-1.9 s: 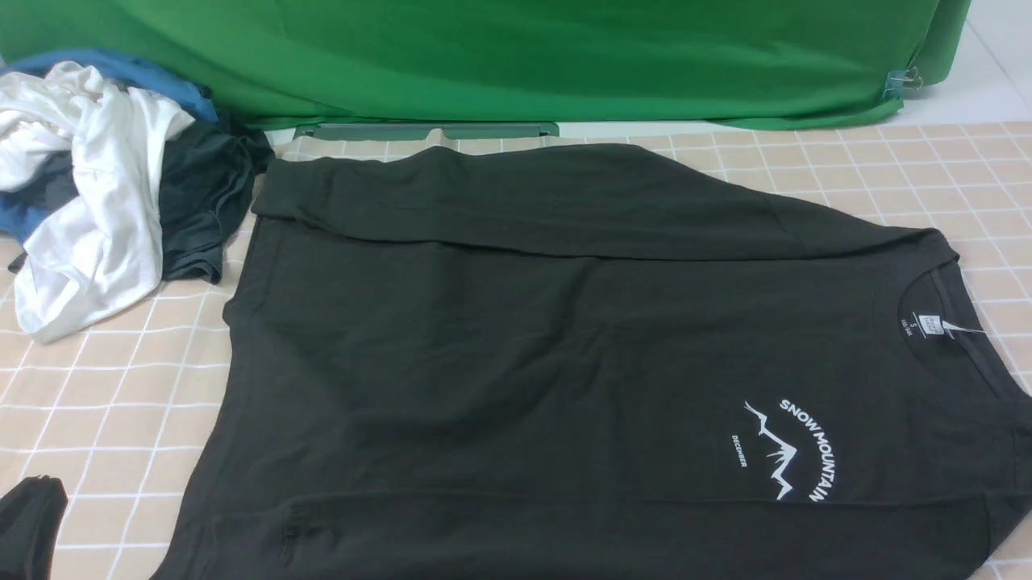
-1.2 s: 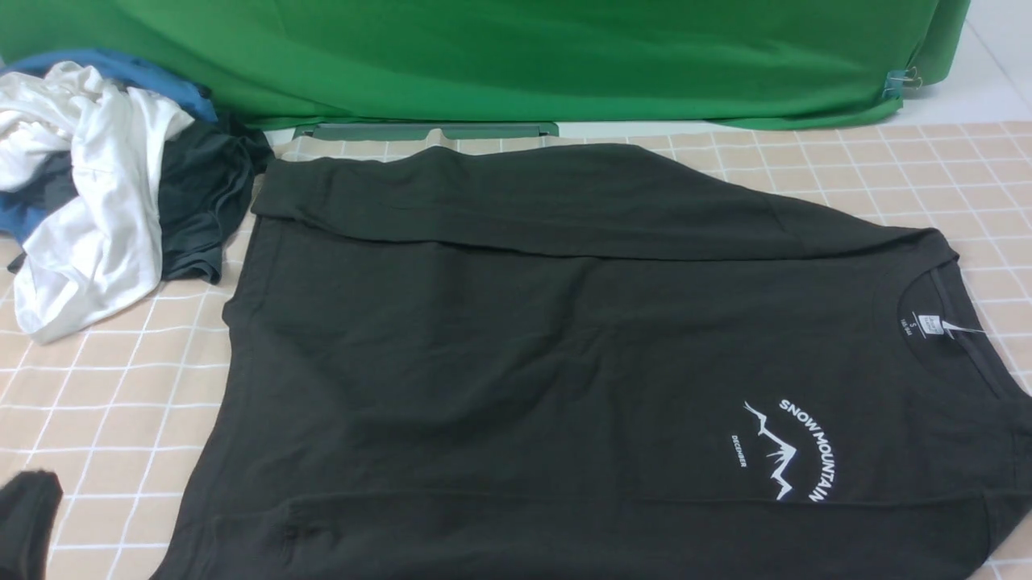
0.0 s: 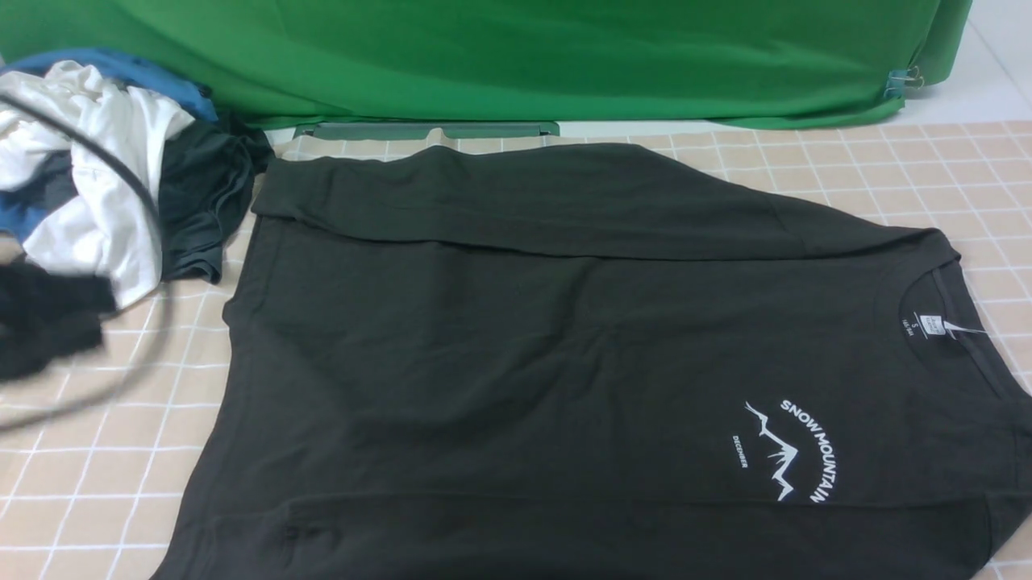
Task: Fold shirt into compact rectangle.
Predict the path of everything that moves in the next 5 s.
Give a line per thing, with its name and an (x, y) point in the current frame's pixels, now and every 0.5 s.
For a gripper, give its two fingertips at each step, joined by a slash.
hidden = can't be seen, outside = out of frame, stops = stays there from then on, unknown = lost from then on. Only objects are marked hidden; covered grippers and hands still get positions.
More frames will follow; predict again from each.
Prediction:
robot's left gripper: (86, 338)/(89, 337) (180, 548)/(182, 547) (225, 549)/(229, 549) (214, 521)/(273, 534) (252, 549)/(256, 550) (232, 400)/(238, 401) (247, 259)/(252, 260) (277, 269)/(297, 276) (266, 381)/(268, 382) (258, 537)/(260, 537) (270, 534)/(272, 534)
robot's right gripper: outside outside (772, 428)/(776, 424) (750, 427)/(755, 423) (748, 423)/(752, 419) (748, 423)/(752, 419) (747, 422)/(752, 418) (756, 437)/(761, 433) (888, 469)/(902, 462) outside (684, 578)/(711, 549)

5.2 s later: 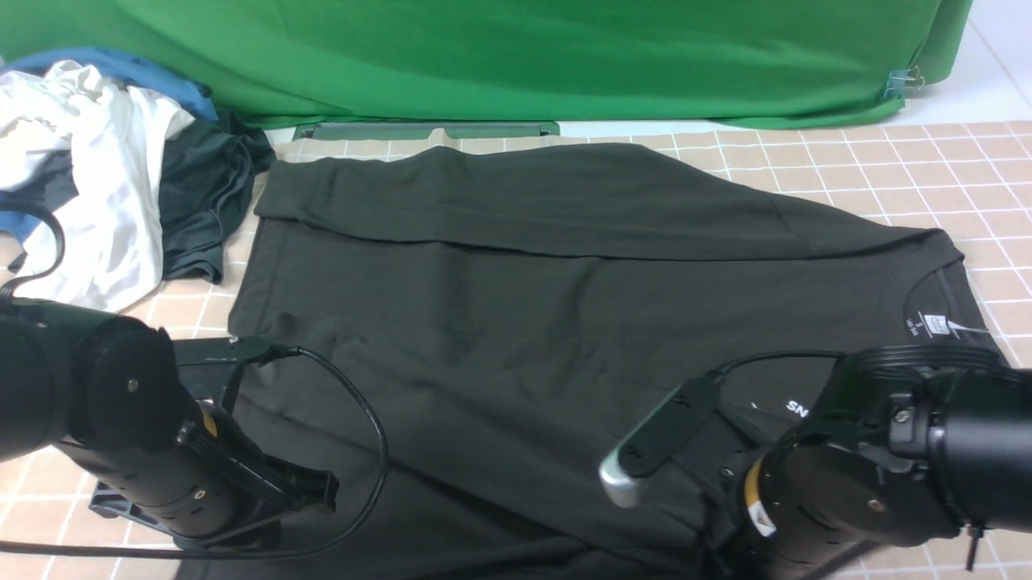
robot's left gripper: (269, 537)/(271, 537) (256, 560)/(259, 560) outside outside outside outside (137, 438)/(165, 441) (274, 351)/(294, 355) (276, 361)/(336, 377) (293, 297)/(296, 298) (279, 237)/(282, 237)
robot's right gripper: (721, 575)/(729, 565) outside outside outside outside outside outside outside/(808, 551) (752, 571)/(792, 523) (764, 556)/(802, 506) (775, 533)/(816, 485)

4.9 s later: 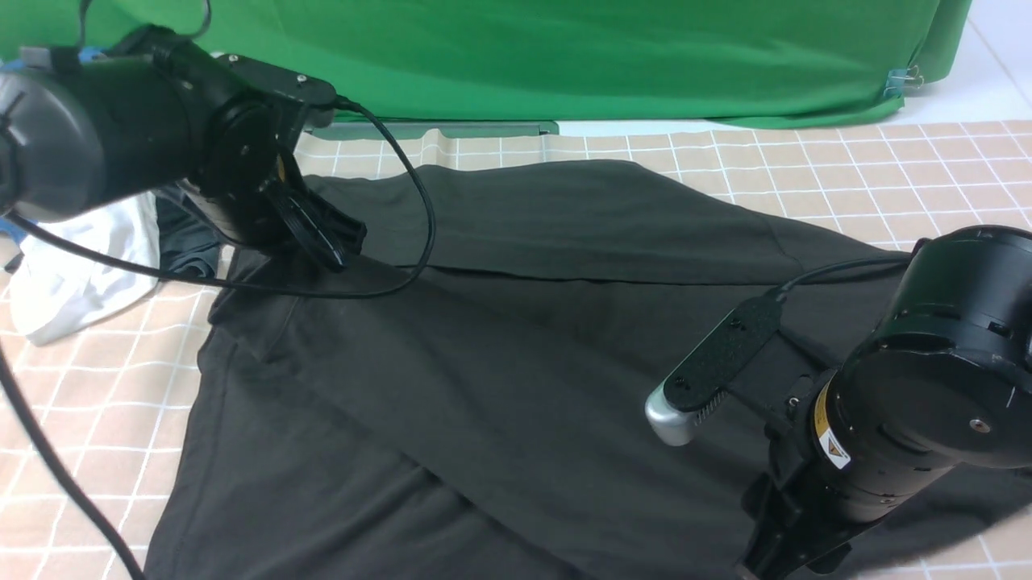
robot's left gripper: (282, 240)/(285, 241) (278, 226)/(298, 233) (329, 369)/(331, 369) (324, 490)/(326, 491) (326, 494)/(328, 495) (327, 494)/(329, 495) (318, 485)/(320, 485) (237, 510)/(240, 511) (224, 517)/(227, 517) (228, 505)/(231, 505) (228, 504)/(231, 504)
robot's right gripper: (775, 533)/(815, 485) (776, 527)/(818, 481) (820, 494)/(873, 469) outside/(779, 539) outside/(749, 572) outside outside outside outside outside outside

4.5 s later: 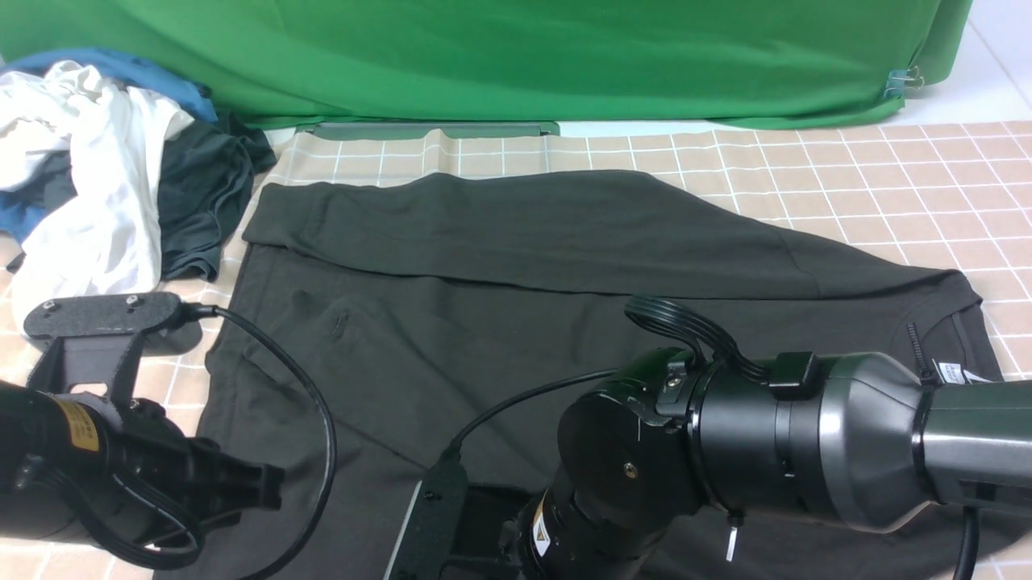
robot's left gripper: (228, 505)/(231, 505) (228, 504)/(231, 504) (228, 503)/(231, 504) (225, 501)/(228, 501) (152, 384)/(155, 383) (232, 192)/(236, 191) (262, 261)/(311, 246) (283, 237)/(296, 233) (251, 180)/(255, 180) (200, 296)/(204, 295) (199, 456)/(206, 453)
robot's right gripper: outside outside outside outside outside (681, 440)/(684, 436) (684, 439)/(687, 435) (683, 437)/(686, 433) (696, 396)/(698, 392) (812, 278)/(816, 275) (833, 267)/(838, 264)

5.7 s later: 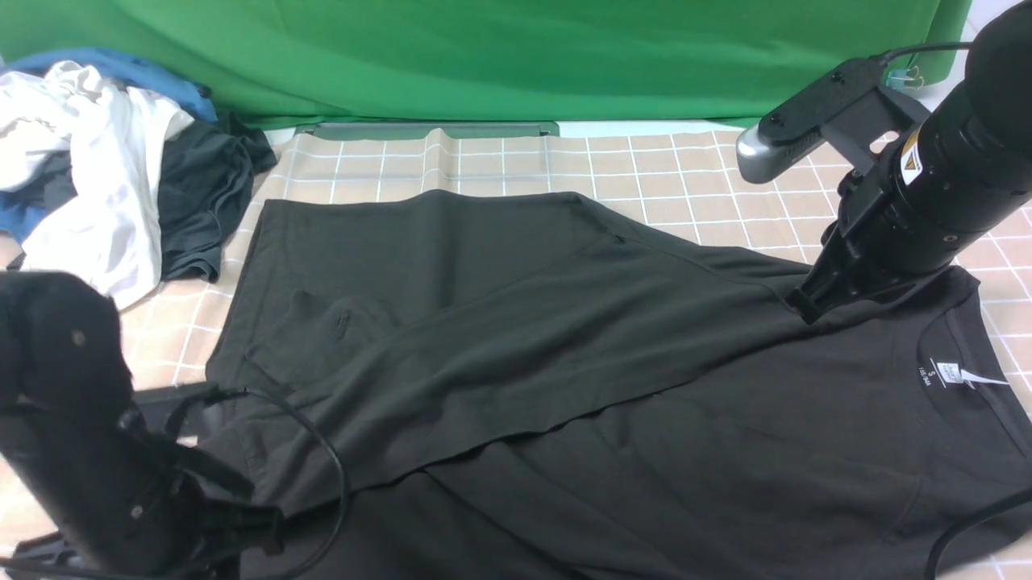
dark gray long-sleeve shirt: (576, 412) (576, 412) (574, 414) (566, 421) (566, 422) (562, 413) (546, 370) (552, 337) (556, 311) stops
robot's left gripper: outside outside outside outside outside outside (106, 355)/(110, 354) (200, 226)/(202, 225) (210, 207)/(223, 204) (302, 265)/(308, 264) (367, 308)/(369, 308)
robot's right gripper: (836, 288)/(840, 285) (825, 282)/(829, 279) (857, 336)/(861, 333) (885, 556)/(928, 531) outside outside (865, 413)/(871, 410) (807, 253)/(812, 251) (750, 190)/(791, 178) (590, 225)/(593, 224) (587, 231)/(590, 230)

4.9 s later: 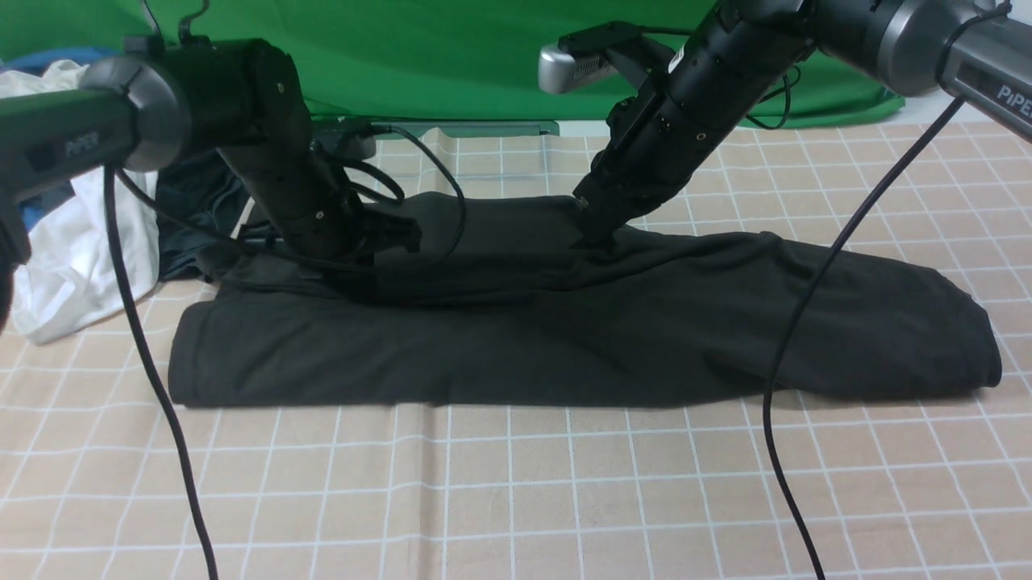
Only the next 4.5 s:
robot's left gripper: (368, 294)/(370, 294) (368, 240)/(370, 240) (343, 280)/(346, 280) (358, 276)/(360, 276) (312, 216)/(314, 215) (329, 248)/(330, 248) (329, 261)/(332, 261) (319, 221)/(321, 220) (252, 187)/(270, 187) (205, 182)/(242, 173)
robot's right gripper: (587, 231)/(590, 230) (587, 231)/(590, 230) (592, 244)/(595, 243) (592, 244)/(595, 243) (598, 235)/(607, 228) (577, 248)/(599, 215) (557, 254)/(570, 231) (556, 160)/(559, 155) (561, 187)/(585, 154) (774, 144)/(777, 141)

